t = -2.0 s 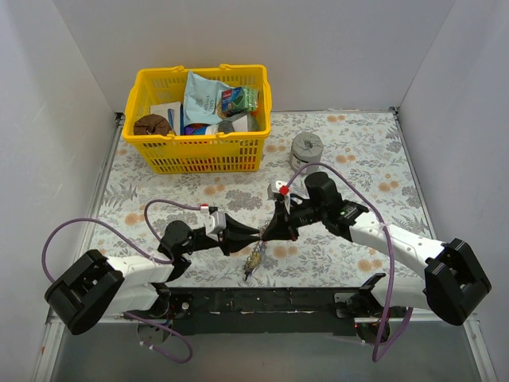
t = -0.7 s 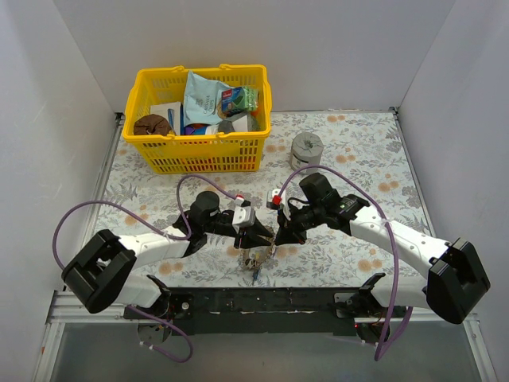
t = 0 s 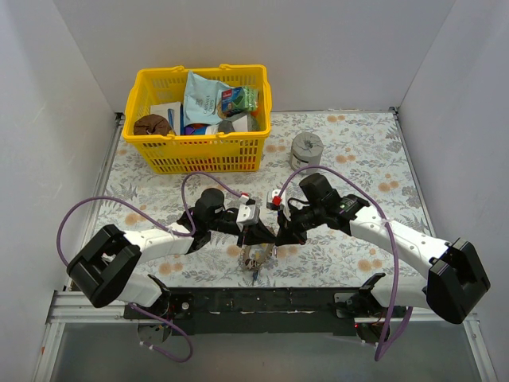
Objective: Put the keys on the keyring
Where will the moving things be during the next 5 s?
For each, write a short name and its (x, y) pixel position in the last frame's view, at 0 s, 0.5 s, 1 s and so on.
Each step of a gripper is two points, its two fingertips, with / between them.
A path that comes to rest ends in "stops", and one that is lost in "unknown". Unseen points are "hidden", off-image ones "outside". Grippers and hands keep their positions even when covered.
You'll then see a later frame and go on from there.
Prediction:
robot's left gripper: (276, 239)/(275, 242) (275, 241)/(275, 242) (275, 240)/(275, 242) (271, 243)/(271, 245) (261, 248)/(262, 250) (266, 238)/(266, 239) stops
robot's right gripper: (274, 243)/(274, 243) (274, 243)/(274, 243) (274, 243)/(274, 243) (273, 241)/(274, 232) (272, 244)/(272, 234) (272, 248)/(271, 240) (270, 244)/(270, 237) (269, 244)/(269, 244) (267, 246)/(267, 246) stops

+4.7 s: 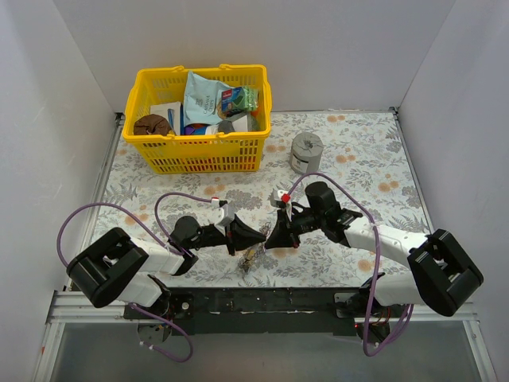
robot's left gripper: (266, 237)/(267, 239) (266, 238)/(266, 239) (266, 238)/(266, 239) (266, 238)/(266, 239) (266, 239)/(266, 240) (269, 215)/(270, 231) (269, 235)/(267, 250) (273, 240)/(272, 245) (273, 241)/(272, 245) (272, 242)/(272, 244) (269, 243)/(269, 245)
robot's right gripper: (264, 246)/(264, 246) (266, 243)/(266, 236) (266, 243)/(266, 238) (265, 243)/(265, 242) (264, 243)/(264, 243) (267, 242)/(267, 242) (275, 245)/(275, 245) (272, 242)/(272, 242) (272, 243)/(272, 243) (271, 244)/(271, 244) (271, 238)/(271, 232)

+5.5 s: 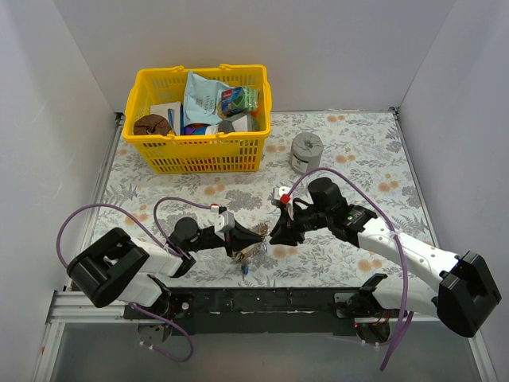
robot's left gripper: (262, 237)/(263, 238) (260, 238)/(260, 239) (260, 234)/(260, 236) (260, 234)/(260, 236) (260, 235)/(261, 237) (261, 236)/(261, 237) (261, 235)/(262, 236) (261, 229)/(261, 231) stops
robot's right gripper: (269, 241)/(269, 236) (266, 245)/(266, 238) (266, 244)/(266, 238) (263, 241)/(263, 240) (262, 242)/(262, 242) (261, 243)/(261, 243) (260, 241)/(260, 241) (261, 237)/(261, 232) (261, 239)/(261, 233) (259, 235)/(259, 230) (258, 234)/(258, 234)

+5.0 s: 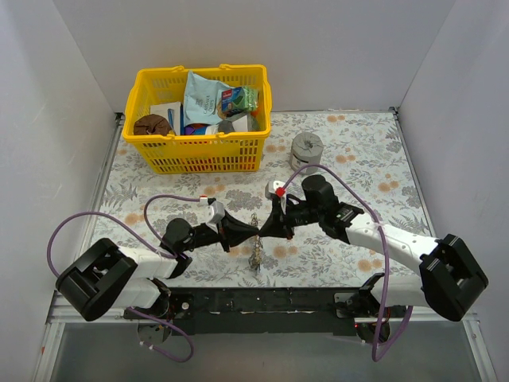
large metal keyring with tagged keys: (256, 243) (259, 243) (262, 243) (258, 247) (258, 247) (258, 247) (257, 247) (253, 250) (252, 249) (266, 248) (267, 247)
robot's left gripper: (259, 229)/(259, 230) (261, 208)/(264, 229) (266, 222)/(266, 238) (271, 225)/(271, 235) (274, 231)/(274, 239) (275, 236)/(275, 241) (275, 238)/(275, 239) (268, 248)/(268, 249) (268, 239)/(269, 240) (268, 234)/(269, 236) (268, 235)/(269, 236)
robot's right gripper: (258, 234)/(258, 234) (261, 233)/(261, 233) (269, 226)/(269, 226) (279, 238)/(279, 238) (277, 239)/(277, 239) (276, 240)/(276, 240) (275, 241)/(275, 241) (278, 240)/(280, 231) (272, 241)/(273, 232) (270, 240)/(271, 232) (269, 240)/(269, 236)

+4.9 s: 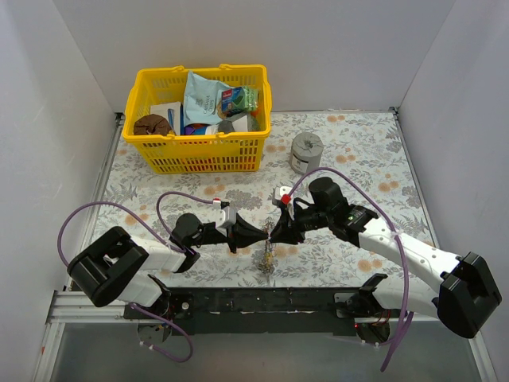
large metal keyring with tagged keys: (268, 247) (264, 247) (263, 248) (263, 248) (263, 249) (264, 246) (268, 244) (275, 243) (281, 243) stops
robot's left gripper: (268, 235)/(269, 236) (268, 233)/(268, 234) (268, 233)/(268, 235) (269, 235)/(269, 236) (269, 237)/(269, 238) (268, 234)/(268, 235) (270, 225)/(270, 227) (281, 220)/(281, 222) (257, 233)/(260, 243) (247, 201)/(263, 223) (220, 200)/(246, 200)
robot's right gripper: (269, 239)/(269, 236) (269, 242)/(269, 240) (268, 242)/(268, 242) (267, 245)/(267, 245) (267, 247)/(267, 247) (268, 243)/(268, 239) (274, 242)/(276, 228) (279, 236)/(287, 216) (280, 236)/(289, 216) (278, 235)/(288, 213) (298, 211)/(320, 202)

